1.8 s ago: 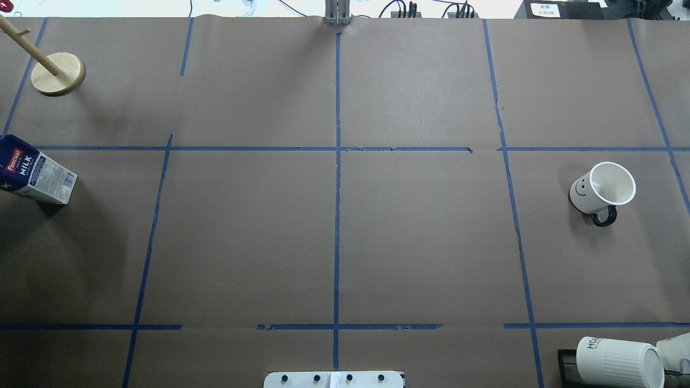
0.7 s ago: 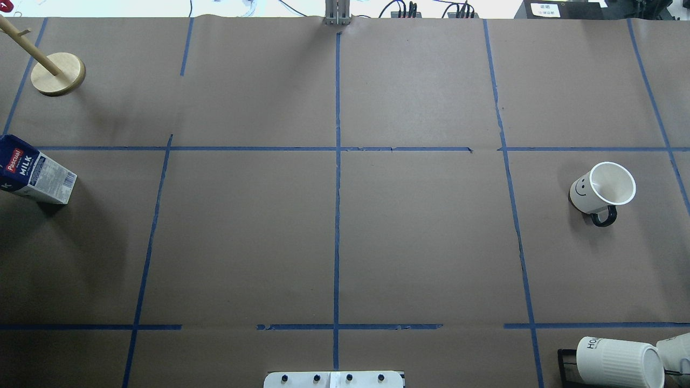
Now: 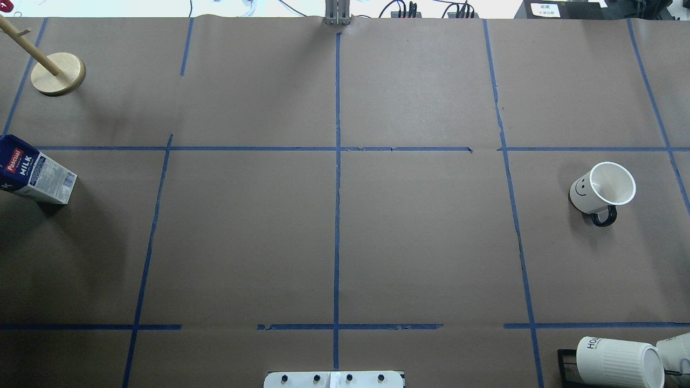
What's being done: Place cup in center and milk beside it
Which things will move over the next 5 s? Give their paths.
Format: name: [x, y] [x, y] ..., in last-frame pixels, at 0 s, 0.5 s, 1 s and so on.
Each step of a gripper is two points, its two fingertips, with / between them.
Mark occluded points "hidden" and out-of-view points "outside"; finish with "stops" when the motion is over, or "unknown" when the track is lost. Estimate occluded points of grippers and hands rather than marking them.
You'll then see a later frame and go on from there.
white mug with black handle: [603, 191] [603, 191] [603, 191] [603, 191] [603, 191] [603, 191] [603, 191] [600, 172] [586, 149] [514, 119] [441, 137]
robot's right gripper: outside outside outside [636, 143]/[676, 148] [617, 169]/[657, 171] [604, 188]/[644, 190] [604, 190]/[634, 192] [623, 178]/[626, 179] [618, 146]/[621, 146] [534, 123]/[537, 124] [419, 143]/[422, 144]

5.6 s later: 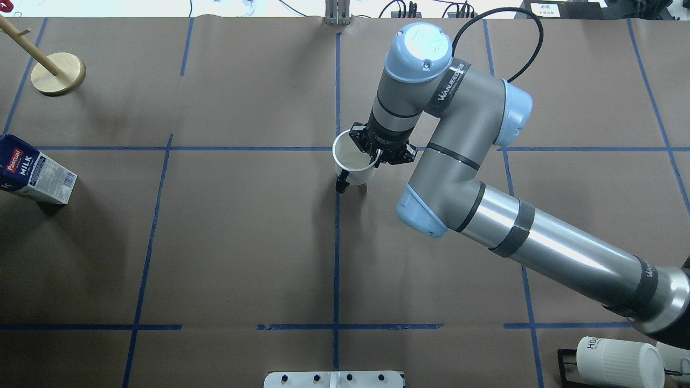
white mug with black handle: [354, 158] [351, 169] [358, 174] stops
robot's left gripper: outside outside outside outside outside outside outside outside/[4, 140] outside/[15, 149] outside/[15, 151] outside/[9, 149]
robot's right gripper: [375, 161]/[377, 162] [370, 172]/[373, 173] [362, 168]/[382, 176] [362, 136]/[401, 154] [403, 111]/[445, 129] [458, 98]/[504, 110] [474, 97]/[521, 108] [475, 96]/[522, 107] [476, 97]/[524, 107] stops

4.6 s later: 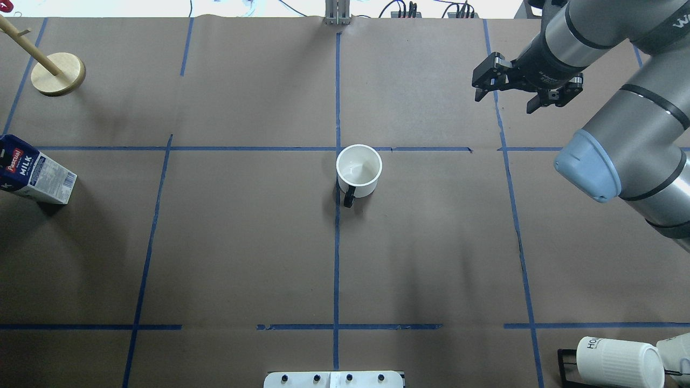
blue and white milk carton: [34, 170] [33, 164] [55, 147] [122, 136] [221, 155] [279, 161] [309, 163] [316, 163] stops
robot's left gripper: outside/[14, 151] outside/[9, 148] [1, 122]/[22, 121] [100, 118]/[121, 116] [208, 133]/[228, 130] [271, 135]/[291, 132] [297, 138]/[316, 135] [307, 138]/[326, 135] [293, 137]/[337, 129] [288, 129]/[334, 120] [217, 109]/[267, 101]
robot's right gripper: [479, 98]/[526, 109] [482, 99]/[529, 110] [518, 100]/[566, 108] [600, 108]/[648, 111] [622, 111]/[670, 113] [623, 112]/[671, 113] [623, 111]/[671, 112] [623, 111]/[671, 112] [622, 110]/[670, 111] [622, 110]/[670, 111] [630, 114]/[677, 114]

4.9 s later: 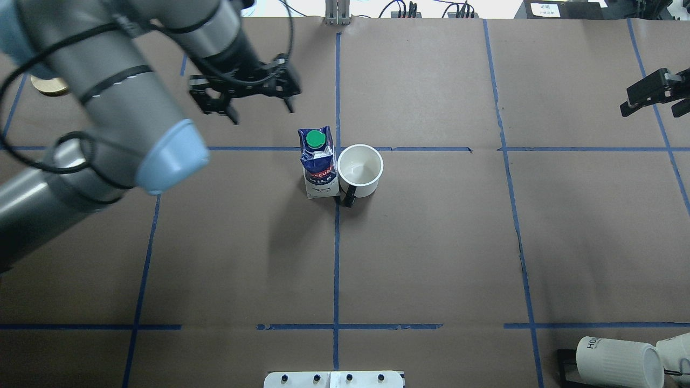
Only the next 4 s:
robot's left gripper: [242, 110]/[292, 100] [105, 101]/[153, 104] outside outside outside outside stops
robot's right gripper: [625, 112]/[673, 113] [682, 129]/outside outside outside outside outside outside stops

